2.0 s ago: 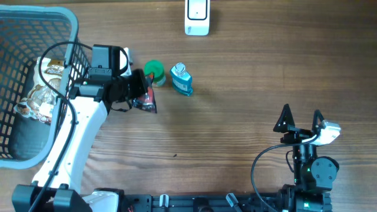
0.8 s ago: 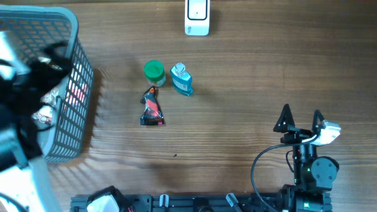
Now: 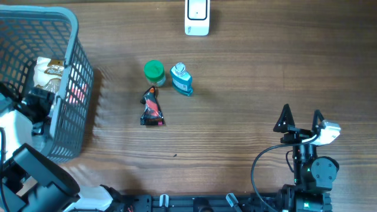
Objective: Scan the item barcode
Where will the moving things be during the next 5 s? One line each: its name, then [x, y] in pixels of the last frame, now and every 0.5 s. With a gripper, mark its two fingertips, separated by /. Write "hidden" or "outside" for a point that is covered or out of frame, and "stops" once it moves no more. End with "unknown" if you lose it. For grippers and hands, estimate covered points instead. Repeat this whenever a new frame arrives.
cream and brown snack pouch: [45, 91] [46, 89] [49, 84] [52, 82] [53, 87] [48, 101] [48, 102] [48, 104] [47, 104] [48, 101] [50, 96]
small red tissue pack: [76, 94] [76, 92] [77, 89] [78, 85] [79, 79] [79, 88] stops
robot's left gripper: [41, 123]/[50, 96] [39, 123]/[48, 97] [37, 108]/[45, 85] [63, 94]/[63, 94] [47, 91]/[47, 91] [38, 115]/[46, 88] [33, 148]/[35, 118] [35, 146]/[36, 118] [38, 148]/[40, 119] [38, 131]/[43, 103] [41, 123]/[45, 96]

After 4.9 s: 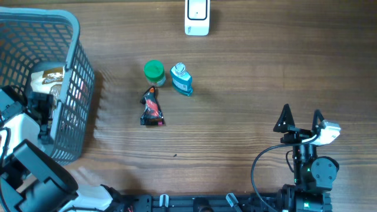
cream and brown snack pouch: [50, 98] [53, 91] [56, 87] [55, 78] [47, 61] [47, 49] [98, 56] [225, 88] [237, 116] [244, 122] [246, 122]
small red tissue pack: [80, 91] [81, 87] [83, 79] [82, 78] hidden hidden hidden [70, 81] [70, 81] [70, 81] hidden
robot's left gripper: [43, 127]/[48, 100] [51, 114]/[56, 89] [62, 105]/[66, 90] [65, 94]/[67, 88] [48, 79]/[49, 74] [11, 75]/[12, 69] [94, 61]/[96, 59] [200, 92]/[205, 91] [216, 118]/[223, 117] [206, 104]/[233, 104] [46, 51]/[73, 27]

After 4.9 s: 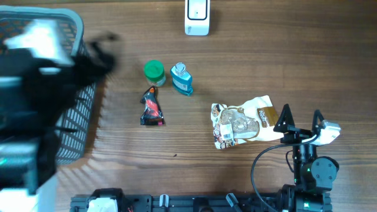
small red tissue pack: hidden hidden [70, 81] [70, 81] hidden hidden hidden hidden [149, 81] [196, 137] [190, 138]
robot's left gripper: [84, 52]/[114, 36] [20, 78]/[30, 48] [30, 72]/[58, 56] [48, 76]/[77, 74] [55, 78]/[82, 80] [62, 82]/[85, 84] [69, 82]/[80, 82] [42, 63]/[56, 60] [149, 77]/[162, 91] [195, 115]/[201, 122] [193, 109]/[211, 125]

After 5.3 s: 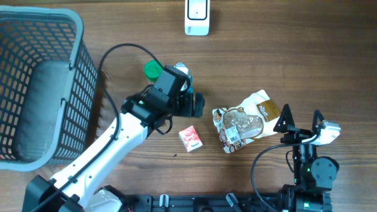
grey plastic basket: [44, 88] [34, 85] [22, 82] [19, 81] stops
robot's left gripper: [175, 101]/[203, 104] [86, 42]/[112, 26] [55, 46]/[82, 29] [46, 21]/[78, 8] [34, 24]/[80, 20] [24, 37]/[76, 38] [38, 33]/[83, 29] [27, 34]/[71, 23] [20, 37]/[62, 21] [29, 34]/[68, 18] [28, 33]/[67, 18]
robot's right gripper: [286, 105]/[315, 110] [287, 105]/[315, 110] [277, 107]/[300, 108] [266, 111]/[288, 109] [262, 113]/[282, 109] [267, 118]/[291, 117] [279, 74]/[309, 82] [180, 60]/[210, 58] [187, 45]/[213, 66] [184, 47]/[212, 65] [181, 49]/[207, 69]

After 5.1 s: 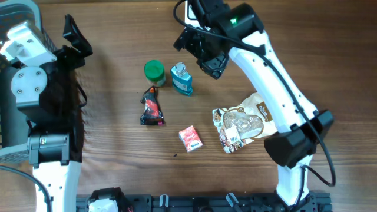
blue mouthwash bottle: [181, 80] [181, 80] [181, 80] [182, 80] [184, 82] [190, 84] [189, 86] [184, 87] [186, 87] [185, 88] [184, 90]
robot's left gripper: [28, 33]/[67, 17] [33, 33]/[71, 17] [33, 32]/[70, 17] [35, 32]/[72, 17] stops
robot's right gripper: [179, 51]/[205, 71] [171, 64]/[196, 81] [169, 67]/[194, 83] [168, 73]/[193, 87] [170, 74]/[190, 84] [178, 81]/[200, 88] [174, 87]/[198, 87] [169, 90]/[197, 88] [174, 90]/[201, 86] [175, 93]/[202, 85] [172, 91]/[200, 89]

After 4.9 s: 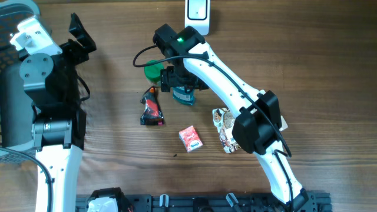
blue mouthwash bottle: [184, 90] [186, 90] [187, 90] [187, 90] [188, 91] [189, 89] [189, 80] [189, 71] [190, 70] [193, 66] [200, 37]
robot's left gripper: [36, 32]/[73, 16] [36, 32]/[73, 16] [36, 31]/[73, 16] [36, 31]/[73, 16] [36, 31]/[73, 16] [36, 31]/[73, 16] [49, 45]/[83, 30] [71, 100]/[103, 89] [70, 79]/[102, 67] [72, 83]/[104, 71] [72, 83]/[104, 71]
robot's right gripper: [170, 90]/[199, 89] [176, 85]/[206, 89] [176, 79]/[201, 94] [175, 78]/[199, 94] [177, 84]/[196, 96] [175, 87]/[195, 98] [180, 76]/[198, 90] [187, 59]/[202, 77] [187, 59]/[203, 77] [193, 54]/[207, 73] [193, 29]/[208, 45]

